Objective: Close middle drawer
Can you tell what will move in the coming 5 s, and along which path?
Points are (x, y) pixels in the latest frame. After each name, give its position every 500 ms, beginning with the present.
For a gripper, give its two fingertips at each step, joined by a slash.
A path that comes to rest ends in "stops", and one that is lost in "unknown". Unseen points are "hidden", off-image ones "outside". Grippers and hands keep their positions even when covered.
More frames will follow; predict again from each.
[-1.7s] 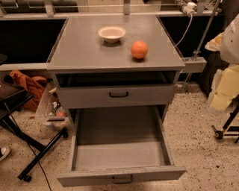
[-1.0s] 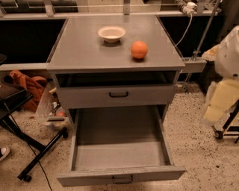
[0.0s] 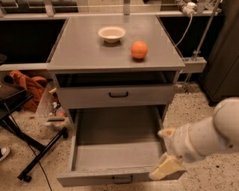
gray drawer with black handle: (120, 147) (120, 147) (120, 147) (120, 147) (120, 147) (120, 147) (120, 147) (120, 146) (119, 144) (119, 137) (118, 124)
white gripper with yellow fingers: (158, 134)/(151, 177) (142, 162)/(138, 184) (125, 190)/(125, 190) (124, 190)/(124, 190) (123, 189)/(123, 190) (120, 189)/(120, 190) (116, 188)/(116, 190) (114, 186)/(114, 189) (113, 179)/(113, 182) (116, 167)/(113, 186) (122, 151)/(115, 188)

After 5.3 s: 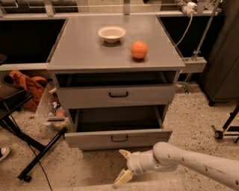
gray drawer with black handle: (118, 124) (118, 124) (118, 124) (118, 123) (118, 122) (118, 120) (118, 116) stops
white gripper with yellow fingers: (119, 151)/(114, 187) (111, 152)/(107, 172) (107, 151)/(106, 156) (108, 146)/(108, 149) (108, 142)/(109, 144) (110, 137)/(107, 146) (117, 129)/(108, 153) (123, 126)/(111, 154) (125, 125)/(114, 153) (135, 125)/(123, 154) (146, 125)/(133, 157)

